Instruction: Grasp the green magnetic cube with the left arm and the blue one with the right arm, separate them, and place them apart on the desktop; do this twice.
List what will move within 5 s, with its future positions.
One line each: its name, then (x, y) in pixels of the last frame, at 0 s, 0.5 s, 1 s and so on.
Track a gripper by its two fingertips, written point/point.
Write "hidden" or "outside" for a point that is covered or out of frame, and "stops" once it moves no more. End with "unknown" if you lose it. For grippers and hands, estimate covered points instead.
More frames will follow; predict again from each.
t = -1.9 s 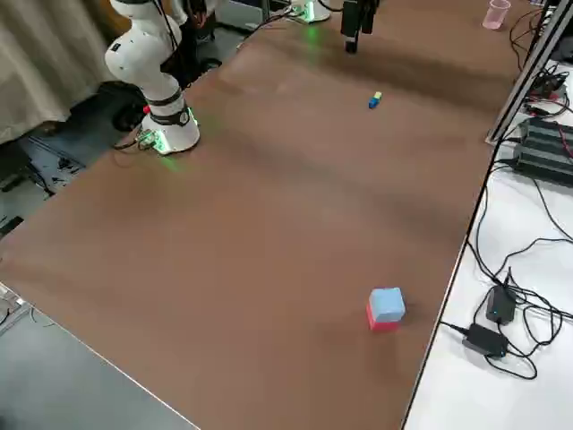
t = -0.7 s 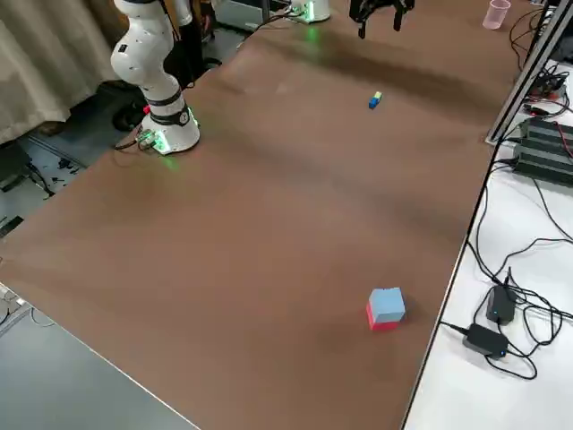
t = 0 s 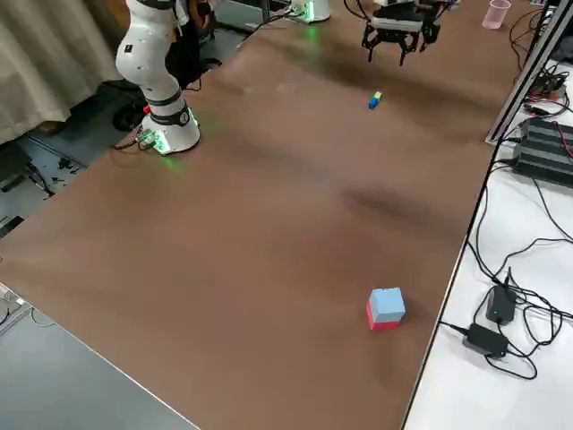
left gripper: (370, 62)/(401, 65) (369, 73)/(395, 78) (369, 84)/(389, 91) (368, 90)/(389, 97) (368, 97)/(390, 103) (366, 100)/(387, 106) (368, 101)/(383, 106) stops
right gripper: (395, 45)/(421, 52) (386, 63)/(410, 70) (377, 81)/(398, 88) (375, 86)/(395, 93) (372, 92)/(391, 99) (374, 93)/(385, 97) (375, 93)/(383, 96) (375, 93)/(382, 96) (377, 92)/(384, 95) (379, 92)/(386, 94) (391, 84)/(402, 87)

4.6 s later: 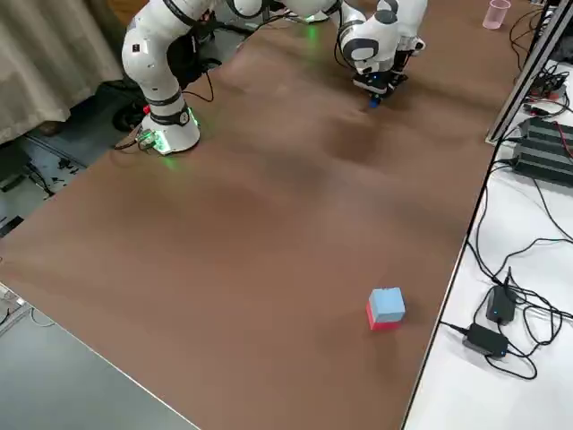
right gripper: (380, 91)/(387, 94) (394, 82)/(406, 85) (409, 72)/(426, 76) (424, 63)/(445, 67) (400, 75)/(420, 80) (381, 86)/(400, 90) (378, 90)/(396, 94) (375, 93)/(393, 98) (374, 95)/(391, 99) stops

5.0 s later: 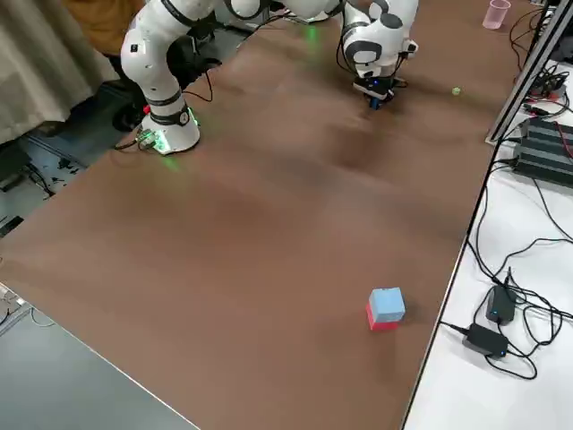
left gripper: (370, 105)/(379, 107) (370, 104)/(379, 106) (370, 102)/(379, 105) (370, 101)/(379, 104) (370, 100)/(378, 103) (370, 100)/(378, 103) (370, 100)/(378, 103) (368, 99)/(380, 104) (367, 98)/(382, 104) (367, 98)/(385, 106) (370, 105)/(389, 112)
right gripper: (373, 96)/(387, 99) (374, 96)/(385, 99) (374, 95)/(383, 98) (374, 95)/(381, 98) (374, 95)/(381, 98) (380, 91)/(387, 94) (387, 86)/(394, 89) (361, 65)/(368, 67) (336, 43)/(343, 46) (315, 27)/(323, 30) (312, 33)/(324, 34)

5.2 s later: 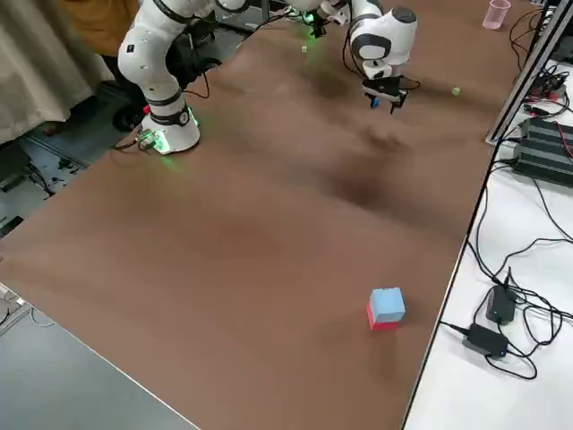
left gripper: (372, 107)/(391, 114) (372, 110)/(392, 117) (372, 113)/(392, 120) (372, 116)/(392, 123) (370, 115)/(391, 121) (369, 114)/(390, 120) (368, 112)/(388, 117) (366, 107)/(385, 113) (365, 103)/(382, 109) (368, 101)/(381, 106) (373, 100)/(381, 104)
right gripper: (312, 35)/(324, 36) (335, 50)/(349, 52) (358, 64)/(375, 68) (381, 79)/(400, 84) (377, 84)/(396, 90) (373, 90)/(391, 95) (371, 94)/(388, 100) (374, 95)/(387, 100) stops

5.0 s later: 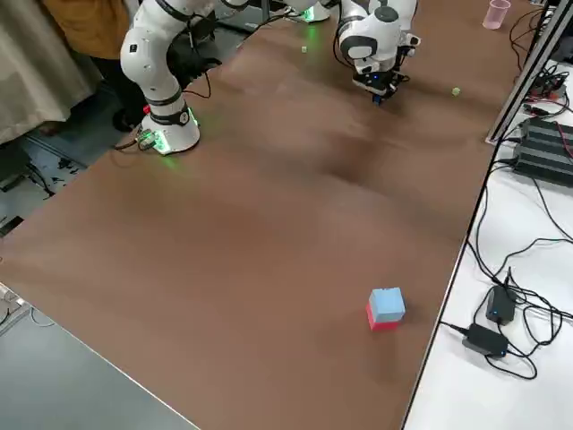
small blue magnetic cube: (379, 98) (379, 102) (374, 105) (366, 108) (364, 112) (364, 116) stops
small blue magnetic cube: (376, 100) (377, 106) hidden hidden hidden (267, 97) stops
left gripper: (373, 100)/(381, 104) (373, 106)/(381, 109) (348, 101)/(354, 102) (315, 95)/(322, 93) (292, 94)/(297, 90) (273, 97)/(278, 93) (266, 100)/(271, 92) (285, 102)/(292, 91) (316, 106)/(324, 92) (346, 109)/(356, 93) (358, 112)/(370, 96)
right gripper: (376, 96)/(384, 99) (377, 100)/(384, 103) (371, 103)/(378, 106) (363, 107)/(371, 109) (372, 89)/(385, 91) (392, 56)/(412, 59) outside outside outside outside outside

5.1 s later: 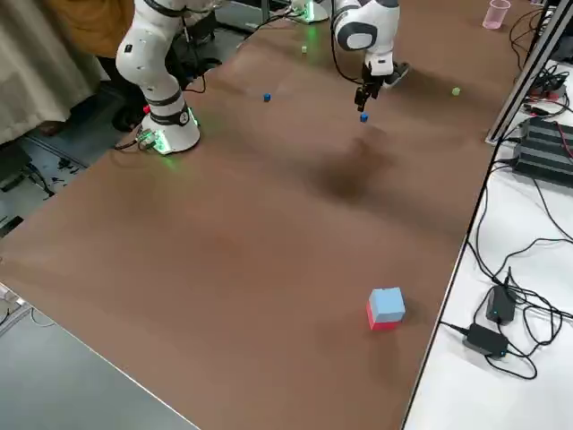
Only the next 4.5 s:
small blue magnetic cube: (364, 117) (364, 117) (364, 117) (369, 118) (392, 119) (415, 119) (429, 125) (429, 138) (430, 150) (430, 150)
left gripper: (360, 112)/(372, 97) (358, 115)/(371, 104) (357, 118)/(370, 111) (366, 119)/(372, 116) (390, 120)/(395, 116) (413, 121)/(417, 117) (427, 126)/(431, 119) (428, 136)/(431, 125) (428, 146)/(431, 130) (420, 107)/(428, 90)

